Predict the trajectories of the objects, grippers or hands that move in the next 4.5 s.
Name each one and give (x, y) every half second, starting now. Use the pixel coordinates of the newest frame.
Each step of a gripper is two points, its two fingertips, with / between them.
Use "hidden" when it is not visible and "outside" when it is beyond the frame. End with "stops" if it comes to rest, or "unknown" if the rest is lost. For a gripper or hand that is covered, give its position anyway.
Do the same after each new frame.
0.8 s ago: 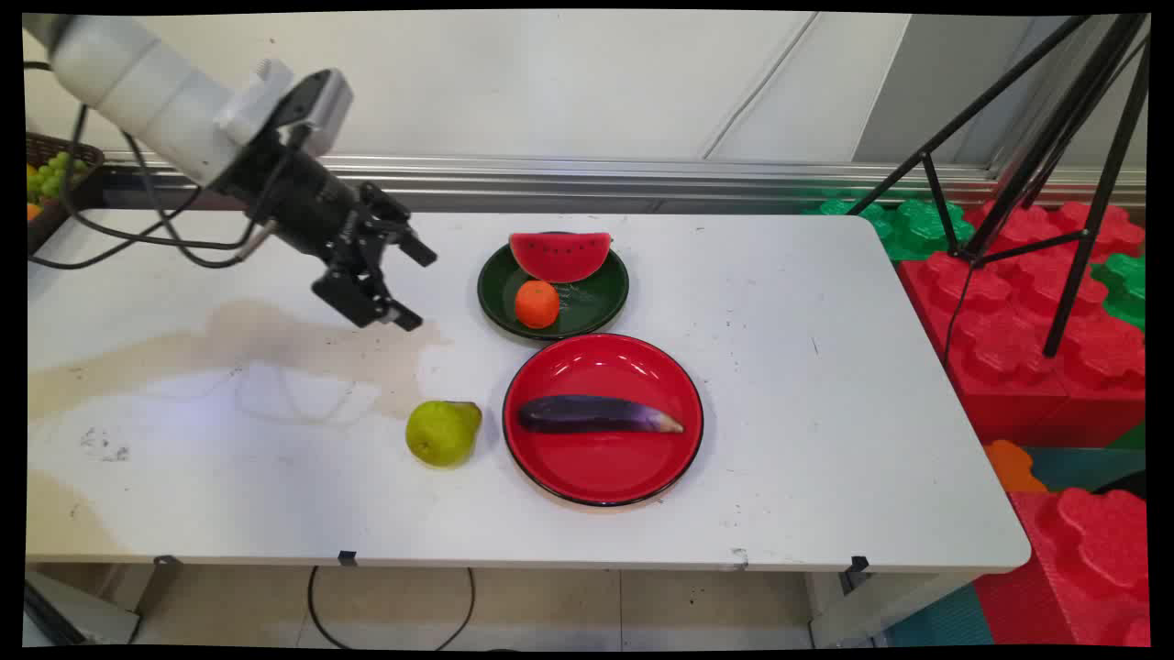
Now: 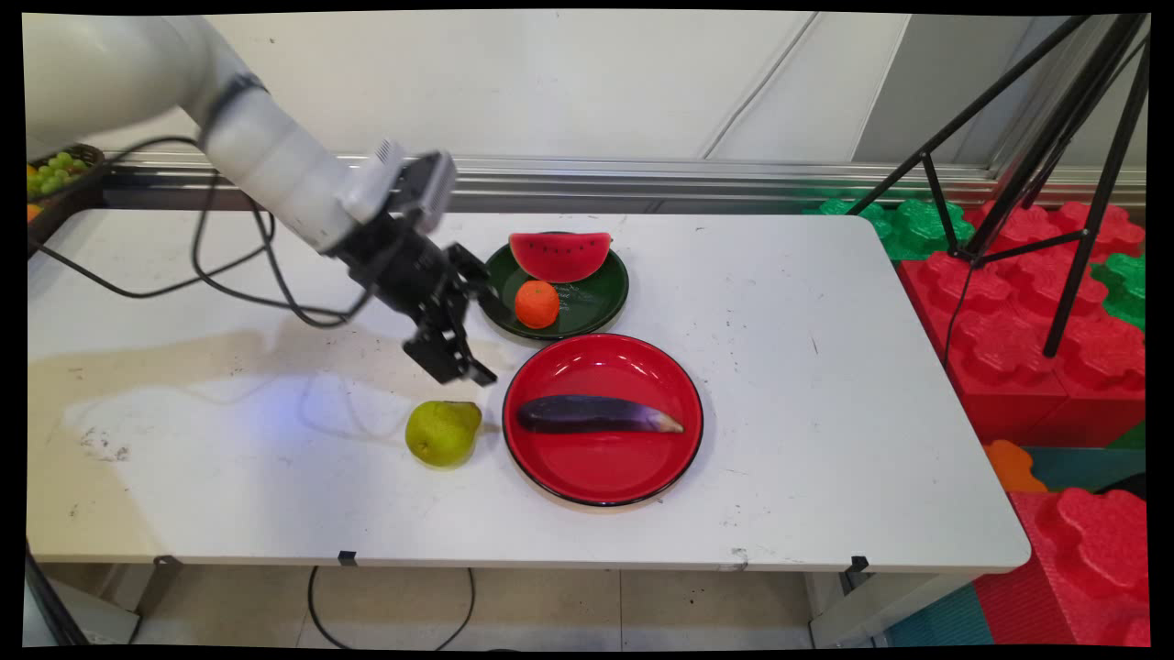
purple eggplant: (598, 414) (598, 414) (598, 414) (605, 409) (608, 397) (602, 380) (567, 359) (509, 352) (443, 358) (400, 363)
black robot gripper: (490, 379)/(501, 313) (510, 410)/(532, 349) (543, 432)/(557, 372) (569, 423)/(571, 388) (573, 411)/(575, 378) (565, 395)/(568, 362) (526, 376)/(531, 341) (467, 369)/(473, 333) (404, 376)/(408, 340) (361, 379)/(365, 345)

